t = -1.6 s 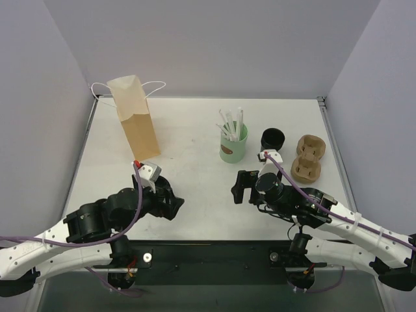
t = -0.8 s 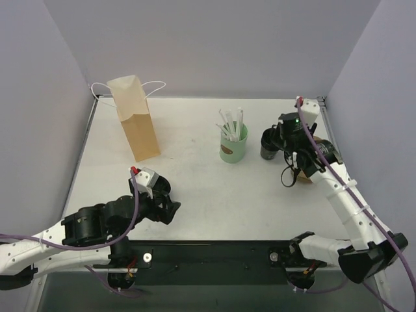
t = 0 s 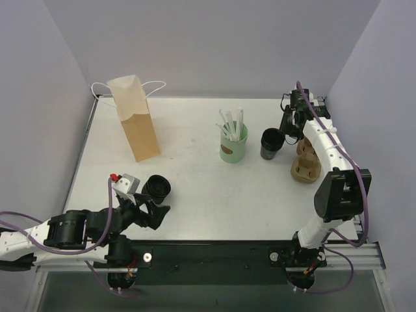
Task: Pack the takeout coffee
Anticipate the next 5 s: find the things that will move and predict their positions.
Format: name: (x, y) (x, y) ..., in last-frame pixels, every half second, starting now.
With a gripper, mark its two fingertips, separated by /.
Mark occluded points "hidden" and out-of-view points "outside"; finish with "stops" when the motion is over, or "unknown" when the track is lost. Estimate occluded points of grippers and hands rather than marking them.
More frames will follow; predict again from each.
dark translucent coffee cup: (272, 141) (271, 141) (271, 141) (271, 139) (270, 138) (272, 133) (277, 126) (279, 123) (249, 167) (223, 194) (224, 195)
left gripper: (170, 207)/(150, 196) (170, 206)/(149, 195) (169, 205)/(149, 195) (170, 205)/(150, 196) (170, 205)/(150, 196) (170, 206)/(150, 196) (171, 206)/(151, 196) (171, 206)/(151, 196) (165, 203)/(145, 194) (157, 199)/(137, 191) (159, 196)/(143, 187)
right gripper: (285, 137)/(281, 132) (284, 137)/(280, 133) (283, 137)/(280, 134) (283, 135)/(280, 133) (282, 134)/(280, 132) (285, 131)/(282, 129) (290, 126)/(288, 123) (294, 125)/(291, 122) (264, 169)/(261, 165) (236, 194)/(233, 191) (238, 196)/(234, 191)

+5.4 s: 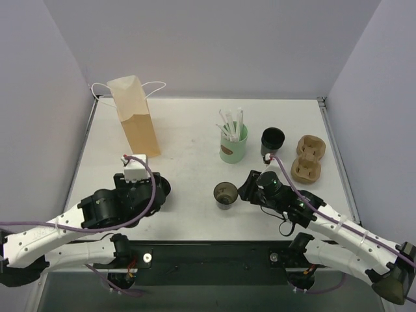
black cup lid: (159, 185) hidden (159, 185) (159, 185) (159, 185) (160, 186) (161, 186) (168, 184) (191, 184) (210, 191) (211, 191)
left gripper: (162, 194)/(150, 185) (168, 192)/(159, 182) (167, 190)/(160, 181) (165, 185)/(160, 180) (163, 182)/(160, 179) (163, 181)/(160, 178) (162, 180)/(160, 178) (166, 180)/(165, 178) (182, 184)/(182, 181) (205, 190)/(204, 188) (208, 192)/(208, 189)
right gripper: (242, 199)/(238, 190) (250, 202)/(244, 192) (249, 203)/(244, 193) (247, 204)/(242, 194) (247, 204)/(241, 195) (246, 205)/(240, 196) (245, 206)/(239, 197) (242, 204)/(235, 194) (232, 201)/(224, 188) (219, 199)/(223, 186) (220, 192)/(226, 180)

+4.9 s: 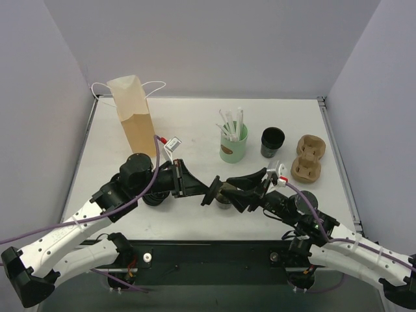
black cup lid: (211, 190) (210, 192) (210, 193) (210, 193) (213, 189) (230, 179) (236, 186) (227, 189) stops
left gripper: (209, 192)/(208, 189) (207, 193)/(207, 190) (208, 195)/(207, 191) (206, 194)/(206, 191) (207, 196)/(207, 189) (201, 176)/(193, 170) (178, 188)/(169, 181) (174, 191)/(165, 182) stops
right gripper: (221, 192)/(227, 180) (216, 194)/(222, 181) (217, 193)/(222, 182) (217, 189)/(218, 182) (219, 185)/(220, 180) (240, 180)/(240, 175) (245, 187)/(244, 181) (236, 186)/(233, 181) (233, 187)/(228, 182) stops

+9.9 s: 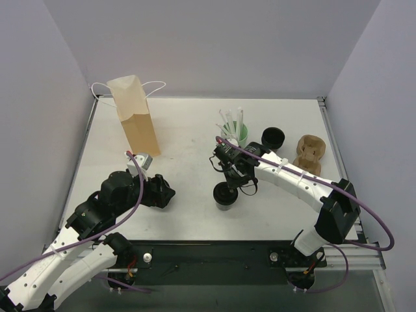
left gripper: (176, 192)/(166, 183) (181, 192)/(174, 184) (211, 192)/(207, 183) (217, 191)/(216, 182) (216, 194)/(216, 185) (217, 194)/(216, 185) (217, 194)/(216, 185) (217, 194)/(216, 185) (216, 195)/(215, 186) (214, 196)/(213, 187) (211, 193)/(209, 186)
right gripper: (235, 187)/(229, 185) (236, 187)/(228, 185) (239, 189)/(241, 180) (235, 190)/(237, 182) (235, 193)/(237, 185) (235, 193)/(237, 185) (234, 193)/(236, 185) (232, 192)/(233, 183) (229, 191)/(231, 183) stops

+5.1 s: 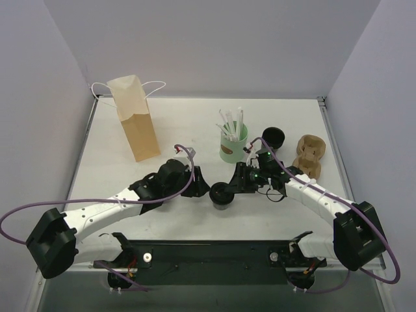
left gripper: (210, 190)/(207, 185) (211, 192)/(208, 187) (213, 194)/(210, 190) (214, 192)/(211, 189) (212, 194)/(210, 189) (211, 194)/(210, 189) (211, 193)/(209, 189) (212, 192)/(210, 189) (213, 192)/(211, 189) (213, 194)/(211, 192) (213, 196)/(211, 193)

